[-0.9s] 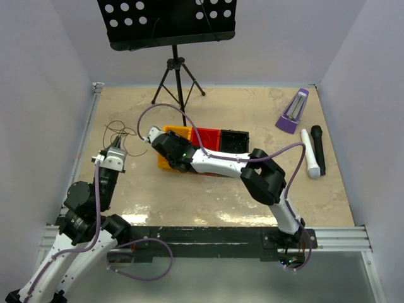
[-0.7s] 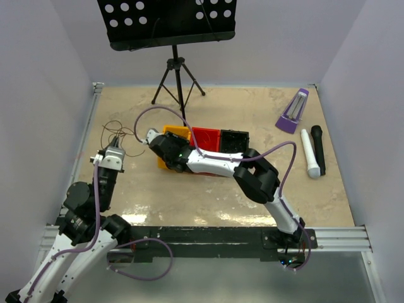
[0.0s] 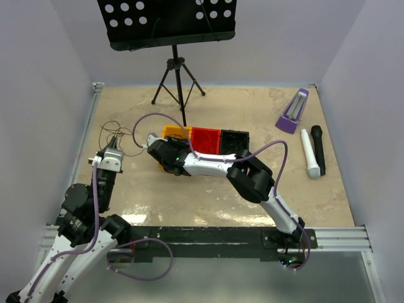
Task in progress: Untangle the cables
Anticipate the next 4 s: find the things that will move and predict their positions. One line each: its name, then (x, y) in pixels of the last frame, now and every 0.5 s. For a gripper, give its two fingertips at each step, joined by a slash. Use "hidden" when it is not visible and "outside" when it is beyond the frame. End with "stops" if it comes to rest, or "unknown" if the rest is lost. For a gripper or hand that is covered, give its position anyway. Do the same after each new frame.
thin brown cable: (117, 135) (119, 136) (127, 136) (139, 137) (154, 133) (172, 134) (178, 136) (177, 143) (176, 145)
robot's left gripper: (115, 137)/(115, 137) (116, 137)/(116, 137) (121, 137)/(121, 137) (138, 139)/(138, 139) (154, 135)/(154, 135) (170, 137)/(170, 137) (174, 139)/(174, 139) (172, 146)/(177, 155) (164, 121)/(180, 139)
robot's right gripper: (185, 143)/(187, 138) (187, 139)/(187, 139) (200, 135)/(200, 135) (199, 143)/(199, 143) (195, 145)/(201, 142) (196, 140)/(205, 136) (202, 130)/(211, 128) (206, 129)/(216, 127) (204, 129)/(217, 127)

